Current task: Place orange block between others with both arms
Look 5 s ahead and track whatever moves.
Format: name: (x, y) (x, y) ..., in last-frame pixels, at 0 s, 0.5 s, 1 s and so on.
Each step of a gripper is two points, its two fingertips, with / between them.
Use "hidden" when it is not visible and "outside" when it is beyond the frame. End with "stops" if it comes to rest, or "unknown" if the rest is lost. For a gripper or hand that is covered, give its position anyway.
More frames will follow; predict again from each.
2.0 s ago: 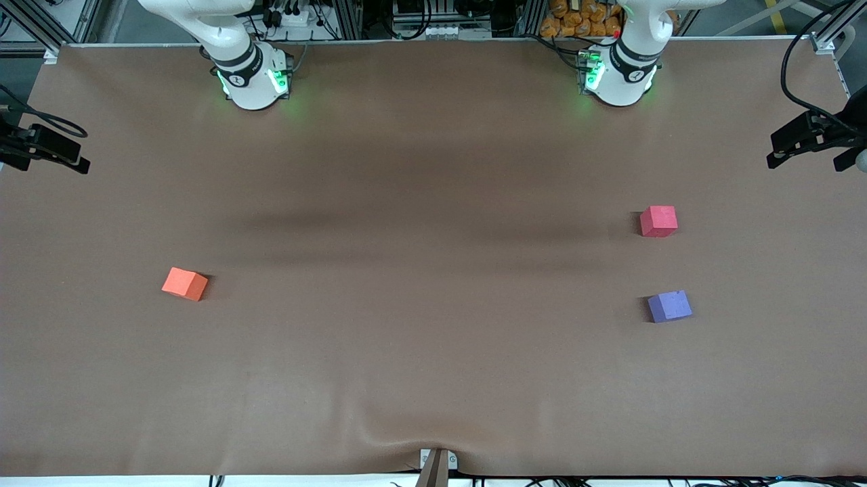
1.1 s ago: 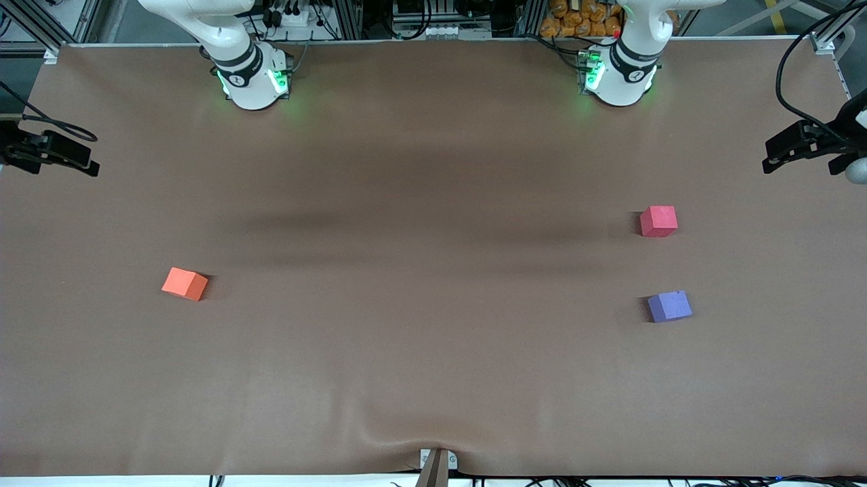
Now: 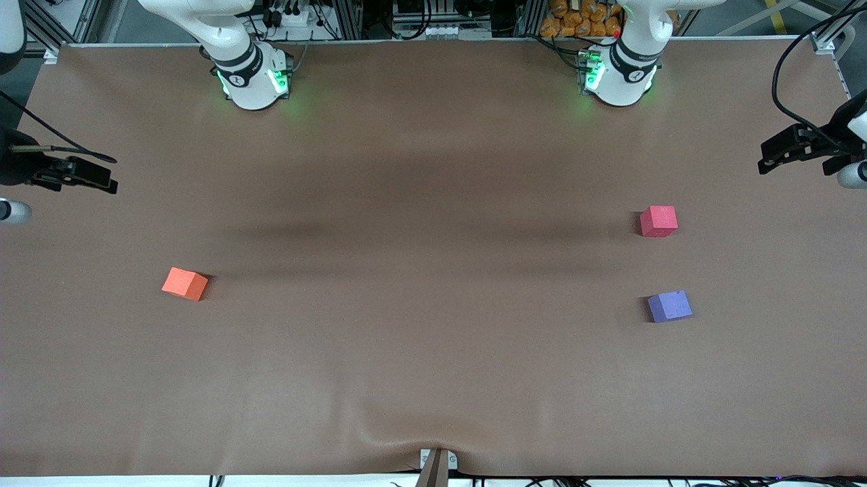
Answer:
orange block: (186, 284) (186, 284) (186, 284) (186, 284) (186, 284) (186, 284) (188, 292) (191, 299) hidden hidden (425, 256)
robot's right gripper: (63, 186)/(114, 188) (79, 216)/(125, 220) (103, 266)/(143, 275) (143, 282)/(178, 293) (159, 275)/(192, 286) (167, 277)/(199, 287) (175, 283)/(196, 289) (213, 307)/(237, 303) (318, 292)/(339, 278) (384, 275)/(394, 253) (422, 262)/(423, 241)

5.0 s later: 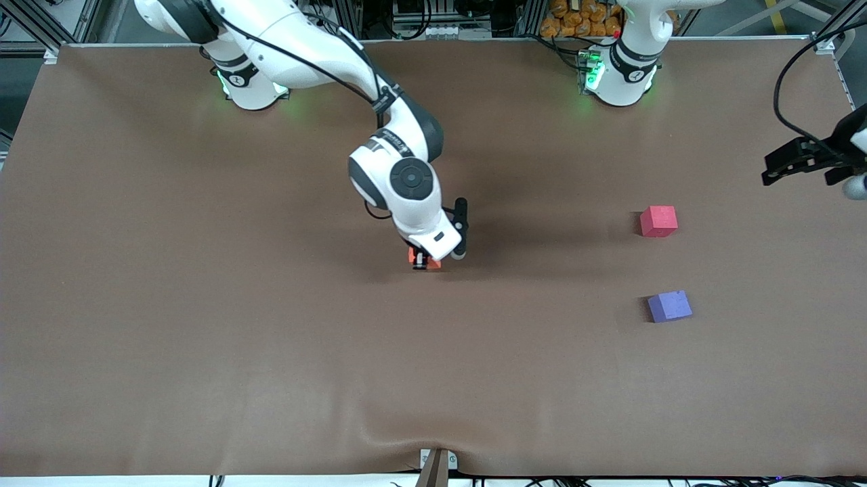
orange block: (425, 256) (411, 259) (406, 260) (402, 261) (402, 261) (402, 261) (402, 261) (402, 261) (402, 261) (404, 262) (425, 267)
robot's left gripper: (767, 181)/(825, 180) (791, 170)/(850, 166) (794, 168)/(853, 163) (787, 162)/(846, 158) (681, 197)/(733, 190) (550, 239)/(594, 232) (439, 256)/(480, 251) (391, 251)/(429, 248) (386, 256)/(422, 254) (384, 261)/(415, 259) (403, 271)/(423, 268)
robot's right gripper: (423, 262)/(424, 240) (409, 267)/(410, 245) (400, 271)/(402, 250) (400, 275)/(402, 247) (388, 281)/(393, 245) (250, 330)/(275, 293) (151, 339)/(188, 307) (141, 333)/(181, 301) (133, 335)/(174, 304) (60, 314)/(113, 293) (10, 245)/(67, 232)

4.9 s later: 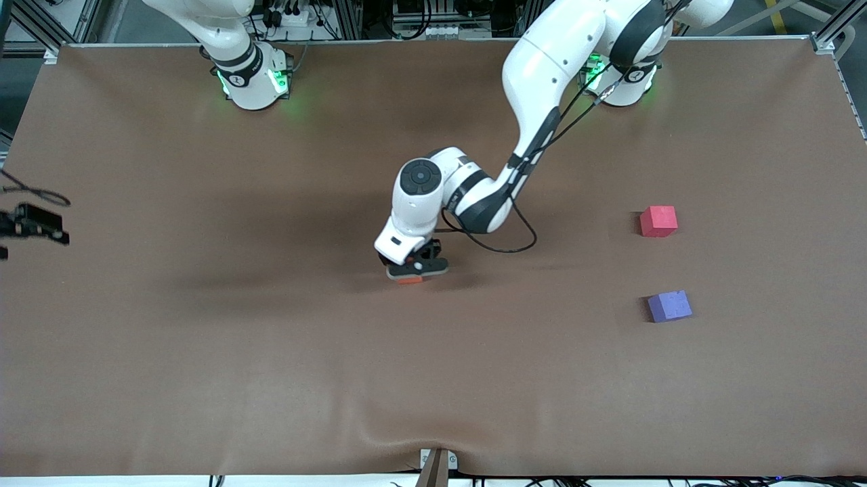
orange block: (409, 266) (530, 273) (619, 275) (654, 273) (660, 271) (665, 268) stops
robot's left gripper: (395, 268)/(416, 265) (516, 281)/(538, 275) (608, 272)/(629, 268) (665, 271)/(685, 271) (662, 266)/(680, 267) (661, 268)/(678, 268) (658, 268)/(675, 268) (653, 266)/(682, 267) (653, 268)/(688, 269) (677, 256)/(717, 258) (725, 193)/(773, 193)
robot's right gripper: (10, 256)/(67, 242) (38, 187)/(93, 182) (37, 168)/(91, 169) (28, 168)/(83, 168) (20, 167)/(75, 167) (21, 167)/(77, 168) (22, 167)/(77, 167) (22, 167)/(77, 167) (22, 167)/(77, 167) (17, 166)/(72, 166) (14, 163)/(69, 163)

